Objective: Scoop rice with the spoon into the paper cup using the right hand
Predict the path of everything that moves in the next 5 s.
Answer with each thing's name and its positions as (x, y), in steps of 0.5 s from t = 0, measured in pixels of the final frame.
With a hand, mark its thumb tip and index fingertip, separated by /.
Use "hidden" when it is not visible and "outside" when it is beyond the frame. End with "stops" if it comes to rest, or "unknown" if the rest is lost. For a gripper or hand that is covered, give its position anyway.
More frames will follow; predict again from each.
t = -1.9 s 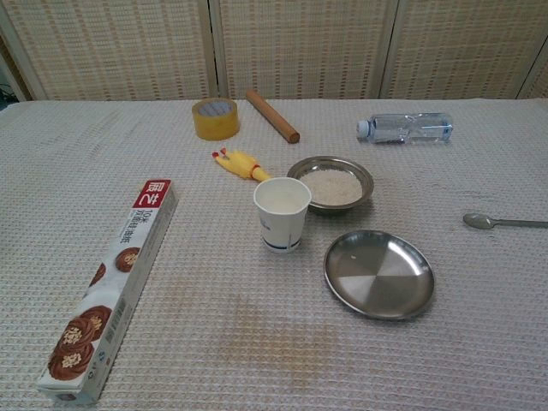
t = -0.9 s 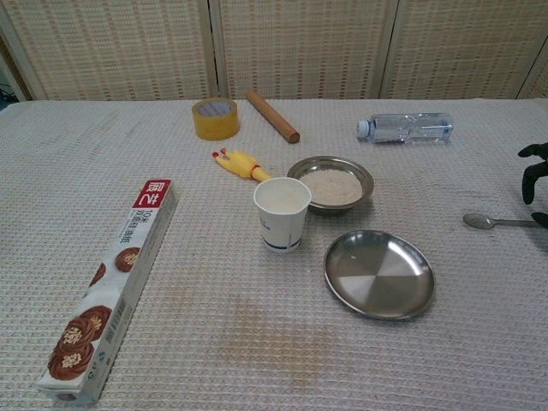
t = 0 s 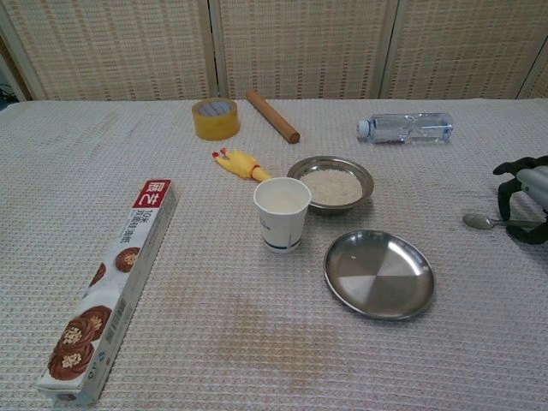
metal spoon: (507, 223) (507, 225) (505, 222) (503, 220) (502, 217) (494, 206) (461, 162) (404, 134) (357, 146) (345, 160) (346, 175)
right robot hand: (509, 229)/(505, 218) (506, 232)/(503, 223) (504, 228)/(503, 218) (502, 226)/(500, 216) (499, 223)/(499, 213) (494, 212)/(493, 202) (463, 168)/(461, 157) (412, 137)/(408, 128) (367, 150)/(359, 142) (354, 165)/(343, 159) (354, 177)/(346, 169)

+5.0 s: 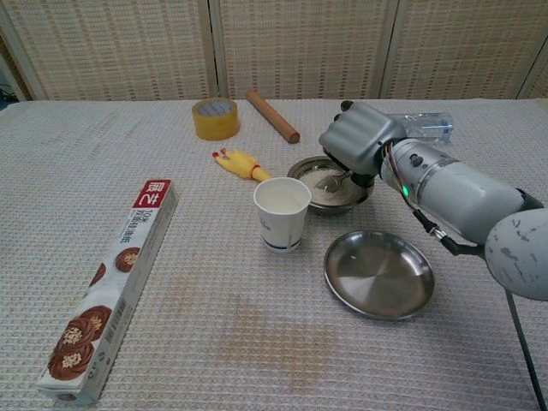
metal spoon: (346, 175) (344, 177) (362, 166) (363, 165) (324, 154) (308, 169) (292, 164) (294, 155) (321, 151) (374, 205) (389, 255)
right robot hand: (354, 177)/(346, 169) (351, 181)/(346, 171) (366, 172)/(363, 163) (366, 171)/(362, 162) (330, 161)/(325, 151) (317, 173)/(310, 162) (300, 170)/(289, 163) (301, 162)/(289, 157) (327, 159)/(316, 149) (378, 212)/(369, 200) (394, 261)/(386, 250)

